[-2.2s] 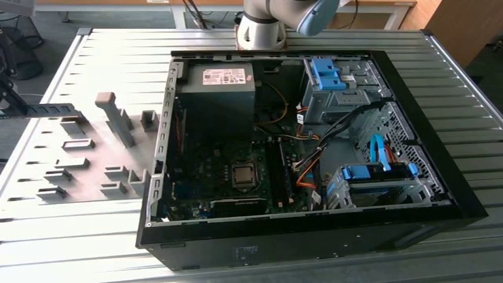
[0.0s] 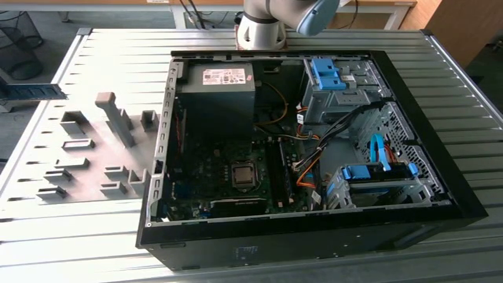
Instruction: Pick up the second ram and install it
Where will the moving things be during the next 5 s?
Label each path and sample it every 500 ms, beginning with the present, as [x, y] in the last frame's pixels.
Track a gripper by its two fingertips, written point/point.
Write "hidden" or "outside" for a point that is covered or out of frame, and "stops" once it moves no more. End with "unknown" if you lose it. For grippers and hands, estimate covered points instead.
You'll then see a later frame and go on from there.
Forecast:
RAM stick: [6, 92] [12, 92] [18, 92] [24, 92] [28, 92] [29, 92] [30, 92] [31, 92] stops
gripper: [7, 101]/[6, 104] [7, 101]/[6, 104] [14, 101]/[13, 104] [26, 101]/[24, 103] [28, 101]/[27, 103] [30, 101]/[28, 103] [31, 101]/[30, 103] [32, 101]/[31, 103] [33, 101]/[32, 103] stops

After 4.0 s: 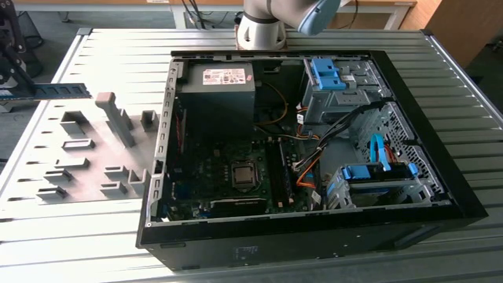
RAM stick: [32, 92] [34, 92] [35, 92] [37, 92] [38, 92] [39, 92] [40, 92] [41, 92] [42, 92] [46, 92] [50, 92]
gripper: [33, 101]/[32, 103] [34, 100]/[32, 103] [36, 100]/[35, 103] [37, 100]/[36, 103] [38, 100]/[37, 103] [38, 100]/[37, 103] [40, 100]/[39, 103] [41, 100]/[39, 103] [42, 100]/[41, 103] [46, 100]/[45, 103] [51, 100]/[50, 103]

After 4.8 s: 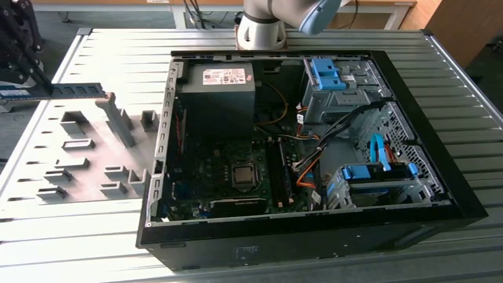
RAM stick: [48, 92] [54, 92] [56, 92] [57, 92] [60, 92] [63, 91] [67, 91] [70, 91] [74, 91] [77, 91] [79, 91]
gripper: [49, 100]/[48, 103] [55, 100]/[53, 103] [57, 100]/[56, 103] [57, 100]/[56, 103] [60, 100]/[59, 102] [63, 100]/[62, 102] [68, 100]/[67, 102] [72, 100]/[71, 102] [75, 100]/[74, 102] [78, 100]/[77, 102] [80, 100]/[79, 102]

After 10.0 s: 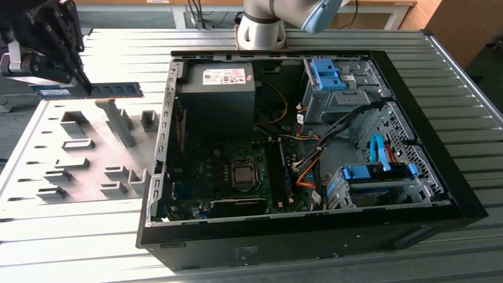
RAM stick: [86, 91] [88, 91] [89, 91] [90, 91] [91, 91] [92, 91] [93, 91] [94, 91] [96, 91] [99, 91] [101, 91]
gripper: [87, 100]/[86, 102] [88, 100]/[87, 102] [89, 100]/[88, 102] [89, 100]/[89, 102] [90, 100]/[89, 102] [91, 100]/[90, 102] [92, 99]/[91, 102] [93, 99]/[93, 102] [96, 99]/[95, 102] stops

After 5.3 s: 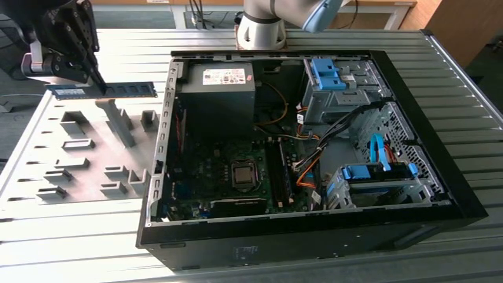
RAM stick: [101, 90] [103, 90] [104, 90] [105, 90] [107, 90] [108, 90] [109, 90] stops
gripper: [101, 99]/[100, 102] [102, 99]/[101, 102] [103, 99]/[102, 101] [104, 99]/[103, 101] [105, 99]/[105, 101] [106, 99]/[106, 101] [107, 99]/[106, 101] [108, 99]/[107, 101] [109, 99]/[109, 101] stops

